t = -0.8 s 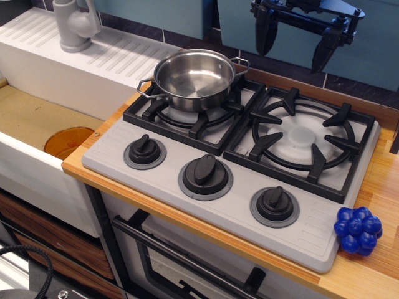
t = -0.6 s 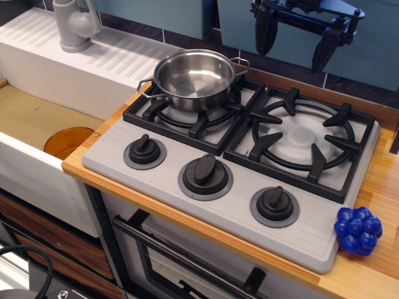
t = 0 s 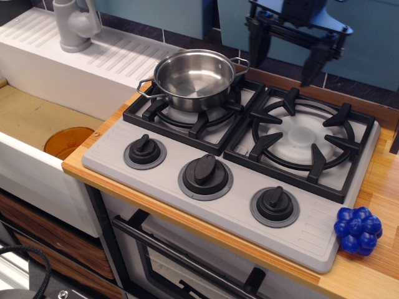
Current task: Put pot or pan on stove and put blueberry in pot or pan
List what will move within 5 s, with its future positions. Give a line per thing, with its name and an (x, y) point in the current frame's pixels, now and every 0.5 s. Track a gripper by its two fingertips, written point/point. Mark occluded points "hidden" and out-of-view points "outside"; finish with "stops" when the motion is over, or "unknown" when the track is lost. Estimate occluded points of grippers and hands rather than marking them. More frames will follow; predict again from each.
steel pot: (195, 80) (195, 80) (195, 80) (196, 81) (205, 83) (239, 77) (276, 63) (320, 96) (321, 115) (310, 123) (304, 125)
black robot gripper: (254, 68)/(304, 87) (226, 63)/(270, 80) (213, 78)/(256, 96) (207, 90)/(244, 108) (227, 97)/(243, 108) (267, 93)/(279, 105) (307, 81)/(319, 96) (349, 118)/(362, 131) (350, 136)/(362, 149) (334, 132)/(360, 149) (324, 112)/(373, 136)

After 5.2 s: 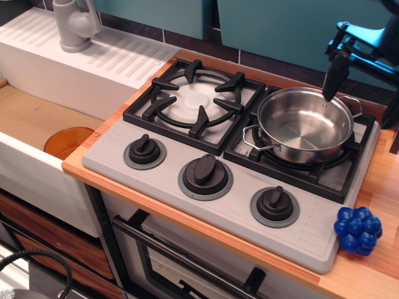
blue toy berry cluster: (358, 230) (358, 230) (358, 230) (358, 230) (358, 230) (358, 230) (358, 230) (360, 232) (369, 237) (365, 237) (364, 214)
black robot gripper: (327, 101)/(384, 128) (341, 108)/(393, 137) (353, 118)/(398, 145) (329, 167)/(388, 194) (315, 207)/(376, 232) (327, 218)/(386, 240) (332, 226)/(389, 247) (340, 225)/(395, 245) (353, 236)/(394, 250) (349, 235)/(390, 250) (348, 209)/(390, 226)

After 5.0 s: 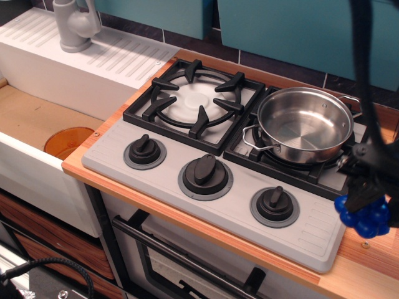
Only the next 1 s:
blue toy berry cluster: (364, 214) (343, 152) (303, 98)
black robot gripper: (348, 209)/(390, 226) (328, 147)/(370, 162) (286, 93)/(324, 106)

